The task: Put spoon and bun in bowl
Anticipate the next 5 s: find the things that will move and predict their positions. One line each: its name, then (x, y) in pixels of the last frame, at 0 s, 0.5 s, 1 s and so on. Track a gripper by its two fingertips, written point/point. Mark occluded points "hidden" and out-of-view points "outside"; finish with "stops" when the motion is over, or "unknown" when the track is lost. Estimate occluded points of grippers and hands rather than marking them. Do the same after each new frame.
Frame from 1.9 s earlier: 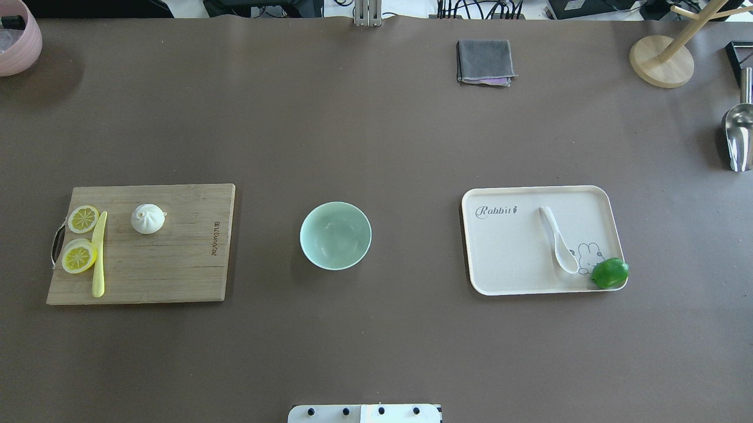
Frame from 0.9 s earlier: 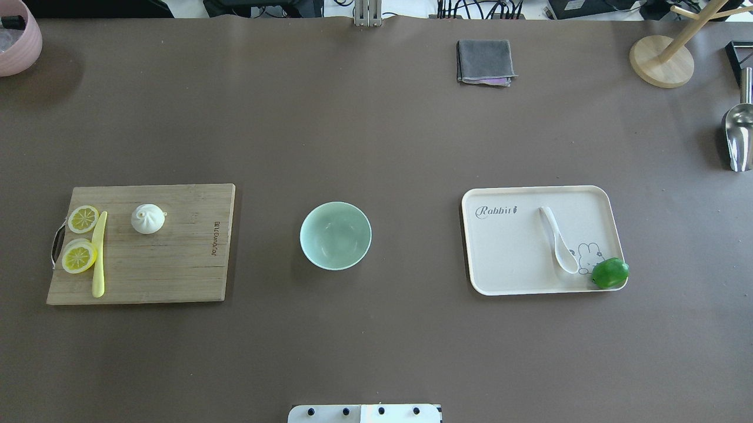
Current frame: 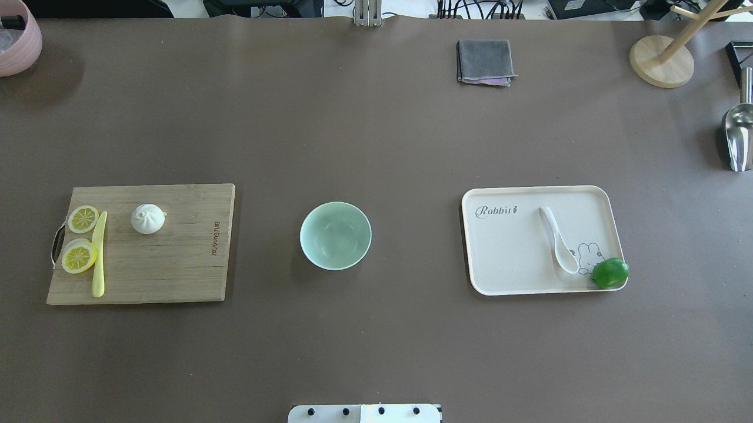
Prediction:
robot's left gripper: outside outside outside outside outside outside outside outside outside/(18, 129) (71, 147)/(106, 161) (107, 162)/(141, 175)
robot's right gripper: outside outside outside outside outside outside outside (731, 144)/outside (656, 146)/(689, 130) (609, 166)/(643, 151) (562, 205)/(596, 189)

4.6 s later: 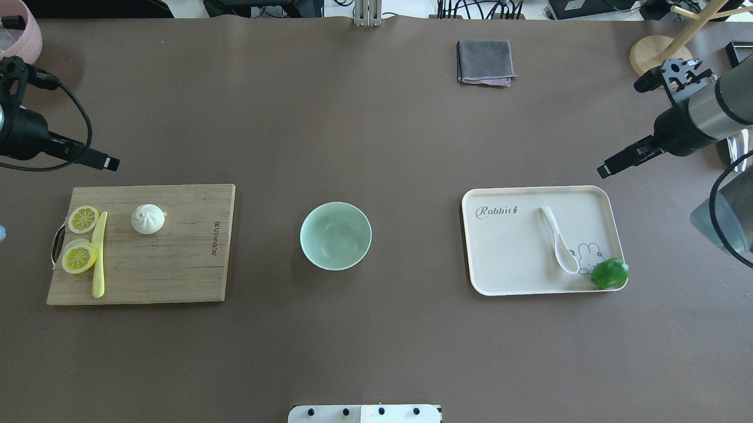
white ceramic spoon: (560, 242) (560, 242) (560, 242) (560, 242) (565, 243) (560, 239) (526, 220) (474, 208) (433, 201) (423, 197) (394, 197)
white steamed bun: (147, 219) (147, 219) (147, 219) (147, 219) (147, 219) (147, 219) (147, 219) (147, 219) (148, 219) (150, 219) (162, 209)
robot's left gripper: (82, 151)/(116, 165) (108, 162)/(142, 175) (110, 161)/(144, 175) (113, 160)/(146, 173) (114, 159)/(148, 172) (116, 158)/(149, 171) (130, 169)/(163, 184) (135, 196)/(168, 212) (126, 214)/(156, 230) (141, 221)/(155, 228) (160, 210)/(165, 212)
robot's right gripper: (601, 173)/(635, 157) (555, 208)/(590, 193) (538, 221)/(574, 209) (542, 223)/(563, 217) (548, 223)/(555, 221) (547, 217)/(554, 215) (518, 192)/(526, 191) (462, 175)/(470, 176) (426, 169)/(434, 169) (415, 163)/(424, 164) (382, 164)/(390, 165)

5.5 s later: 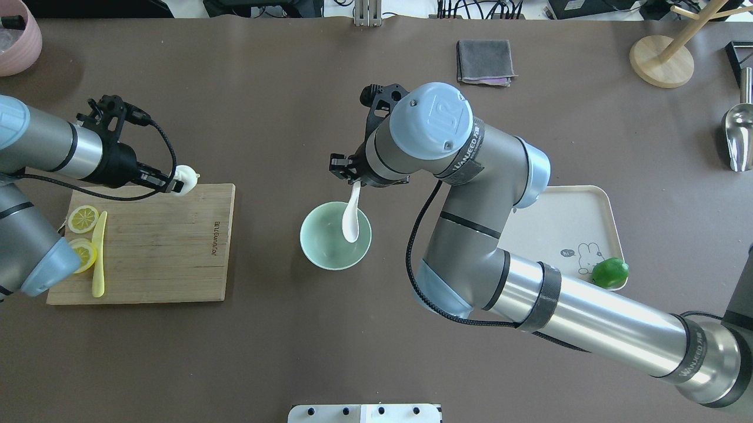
white ceramic spoon: (351, 213) (333, 236) (337, 229) (340, 223) stops
white steamed bun: (182, 180) (189, 166) (191, 164) (231, 163) (299, 197) (331, 229) (331, 242) stops
robot's left gripper: (180, 180)/(184, 181) (184, 171)/(188, 172) (186, 170)/(189, 171) (220, 164)/(224, 165) (301, 200)/(305, 201) (330, 237)/(335, 237) (317, 238)/(348, 240) (303, 220)/(342, 222) (201, 170)/(235, 186) (29, 130)/(64, 154) outside
robot's right gripper: (348, 183)/(357, 184) (334, 202)/(343, 203) (332, 203)/(353, 205) (336, 186)/(382, 193) (426, 169)/(470, 172) (482, 168)/(525, 167) (503, 165)/(545, 166) (539, 158)/(581, 158) (647, 157)/(687, 149) (731, 165)/outside outside

